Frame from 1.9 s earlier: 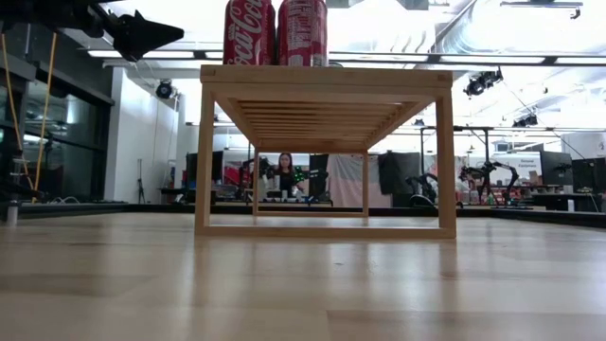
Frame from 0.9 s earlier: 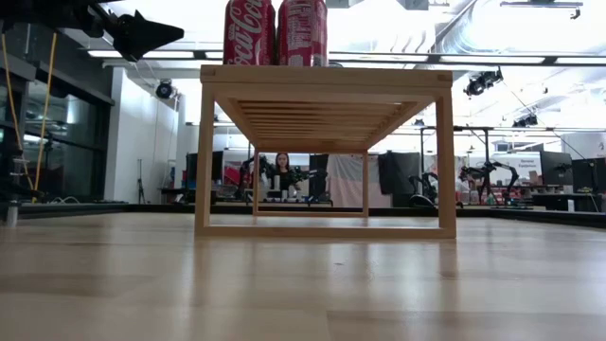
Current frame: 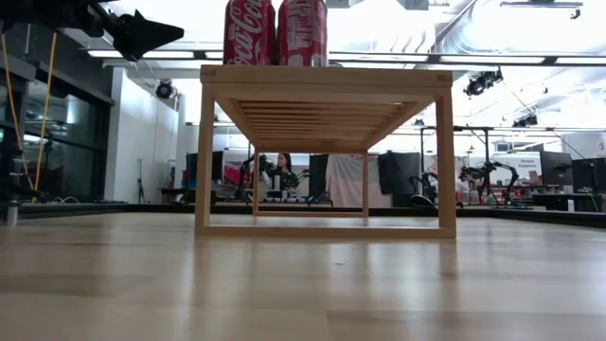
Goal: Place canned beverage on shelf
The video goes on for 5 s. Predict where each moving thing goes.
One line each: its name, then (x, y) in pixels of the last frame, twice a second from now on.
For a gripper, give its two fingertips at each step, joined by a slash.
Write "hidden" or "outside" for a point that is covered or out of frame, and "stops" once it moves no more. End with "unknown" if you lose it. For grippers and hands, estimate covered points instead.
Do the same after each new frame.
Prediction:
red Coca-Cola can: hidden hidden (352, 2) (356, 0) (367, 10) (378, 21) (397, 40) (444, 95) (491, 149) (521, 182) (522, 182)
robot's right gripper: outside outside outside outside (456, 4)/(465, 23) (417, 7)/(422, 26) (393, 21)/(398, 36) (390, 13)/(397, 36) (389, 23)/(397, 37) outside/(414, 2) (447, 79)/(480, 73)

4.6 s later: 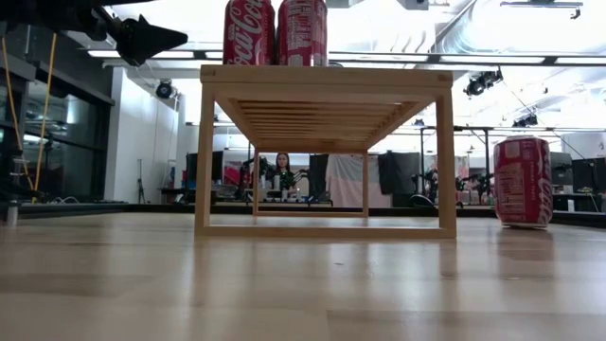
red Coca-Cola can: (523, 182) (522, 182) (522, 182) (522, 182) (526, 163) (460, 40) hidden hidden hidden hidden hidden
robot's left gripper: (188, 38)/outside (187, 43)/(164, 3) (189, 36)/outside (189, 39)/(168, 0) (189, 40)/(168, 1) (186, 32)/outside outside outside outside outside outside
robot's right gripper: outside/(417, 3) (469, 88)/(508, 83) (486, 139)/(533, 142) (488, 160)/(537, 160) (511, 173)/(544, 168) (458, 16)/(483, 35) outside outside outside outside outside

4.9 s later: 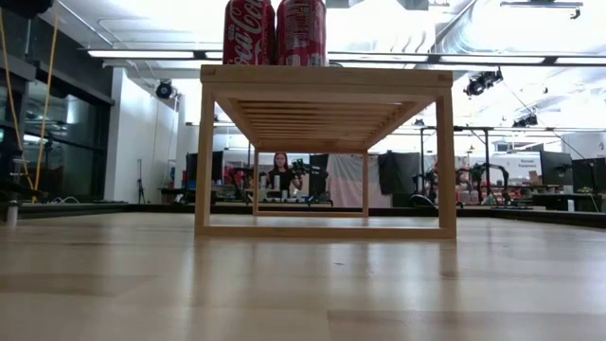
red Coca-Cola can: hidden hidden hidden (184, 0) (203, 4) (233, 2) (255, 19) (275, 42) (402, 17) (437, 4) (410, 7)
robot's right gripper: outside outside outside outside outside outside/(234, 26) outside/(218, 4) (284, 45)/(295, 72) (457, 41)/(440, 61) outside outside

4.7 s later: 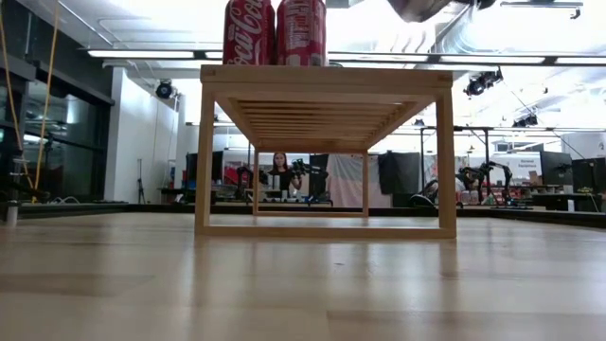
red Coca-Cola can: (426, 1) (399, 11) (376, 20) (369, 27) (361, 32) (359, 34) (364, 36) (380, 34) (382, 34) (385, 34) (389, 34)
robot's left gripper: outside outside outside (203, 10)/outside (203, 9)/outside (203, 12)/outside (203, 12)/outside (203, 12)/outside stops
robot's right gripper: outside outside/(384, 16) (365, 11)/(368, 34) (359, 34)/(363, 55) (353, 51)/(359, 71) (352, 48)/(358, 70) (351, 52)/(356, 76) (351, 52)/(356, 77) (357, 45)/(361, 70) (376, 19)/(375, 49) (377, 18)/(378, 48)

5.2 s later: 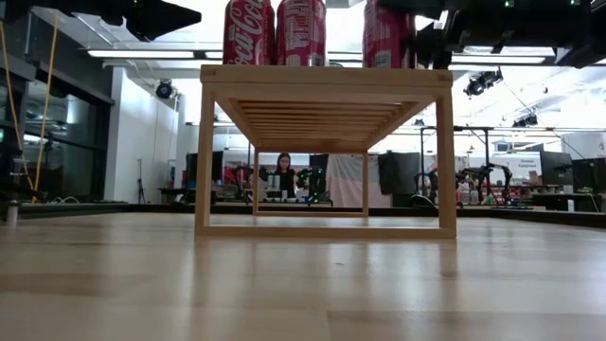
red Coca-Cola can: (389, 34) (384, 30) (372, 27) (367, 29) (363, 31) (358, 33) stops
robot's left gripper: (203, 17)/outside (203, 14)/outside (203, 14)/outside (203, 13)/outside (203, 14)/outside (203, 13)/outside (203, 13)/outside (202, 19)/outside (197, 17)/outside (195, 21)/outside (192, 34)/(191, 15)
robot's right gripper: (378, 5)/(379, 38) outside/(377, 23) outside/(362, 13) outside/(353, 23) outside/(351, 23) (344, 3)/(350, 30) outside/(351, 32) outside/(359, 18) outside (395, 24)/(402, 49) (414, 95)/(436, 109)

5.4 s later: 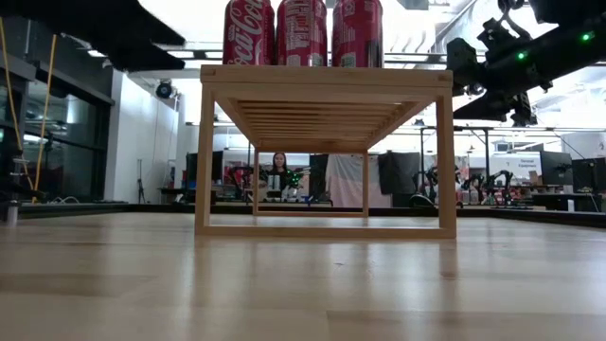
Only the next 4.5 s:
robot's left gripper: (185, 63)/(188, 48) (115, 25)/outside outside outside outside outside outside outside outside outside
robot's right gripper: (421, 98)/(448, 114) (419, 100)/(443, 117) (420, 104)/(445, 122) (420, 104)/(445, 122) (421, 108)/(447, 125) (422, 111)/(448, 127) (422, 111)/(448, 127) (421, 112)/(447, 129) (415, 99)/(438, 119) (413, 97)/(434, 118)

